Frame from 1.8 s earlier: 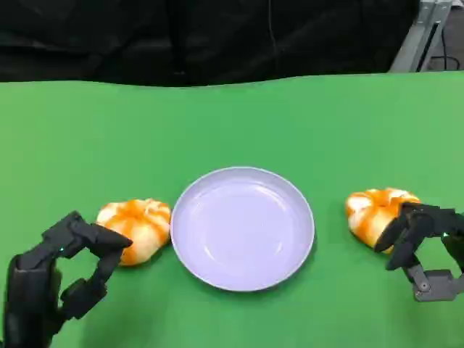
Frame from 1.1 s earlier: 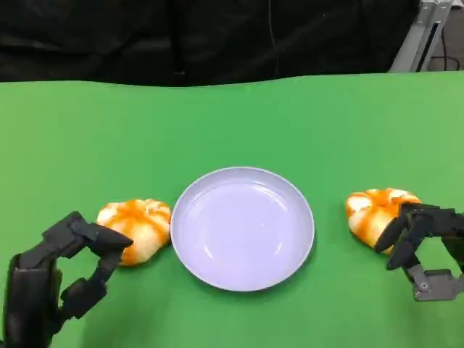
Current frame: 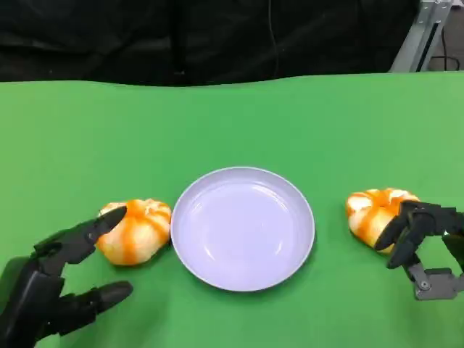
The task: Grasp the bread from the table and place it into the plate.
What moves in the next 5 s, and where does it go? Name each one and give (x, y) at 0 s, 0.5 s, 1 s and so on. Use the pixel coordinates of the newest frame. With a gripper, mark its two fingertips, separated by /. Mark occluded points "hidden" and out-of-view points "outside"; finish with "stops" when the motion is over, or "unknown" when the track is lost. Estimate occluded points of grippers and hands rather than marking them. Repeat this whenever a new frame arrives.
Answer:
orange-striped bread roll: (134, 232) (134, 232) (134, 232) (134, 232) (134, 231) (133, 231) (133, 230) (129, 226) (130, 219) (138, 204) (151, 192)
left gripper: (132, 287)/(126, 207) (133, 293)/(134, 211) (144, 265)/(148, 186) (149, 269)/(153, 197) (144, 266)/(153, 203) (136, 261)/(150, 208) (128, 256)/(148, 212) (131, 253)/(146, 219) (136, 247)/(148, 220) (145, 237)/(156, 210) (156, 230)/(168, 202)

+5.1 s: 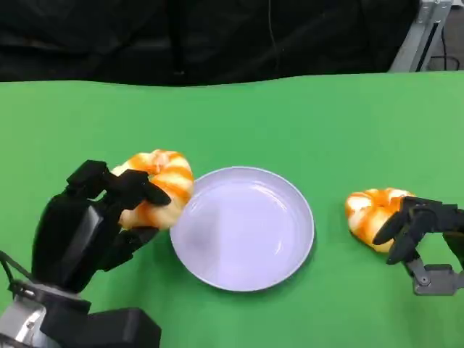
orange-striped bread roll: (154, 190) (168, 188) (180, 192) (211, 199) (227, 206) (227, 212) (230, 222) (232, 238) (220, 251) stops
left gripper: (159, 229)/(170, 201) (172, 229)/(183, 202) (183, 233)/(196, 206) (212, 239)/(227, 213) (226, 243)/(243, 218) (226, 247)/(244, 222) (226, 255)/(248, 226) (228, 266)/(251, 221) (231, 271)/(245, 196) (215, 263)/(221, 179) (199, 256)/(196, 162)

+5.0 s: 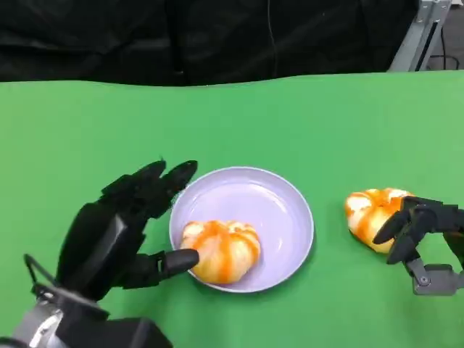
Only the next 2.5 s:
left gripper: (199, 256)/(196, 162) (175, 266)/(165, 170) (161, 266)/(147, 178) (147, 265)/(130, 185) (139, 262)/(132, 205) (136, 258)/(148, 234)

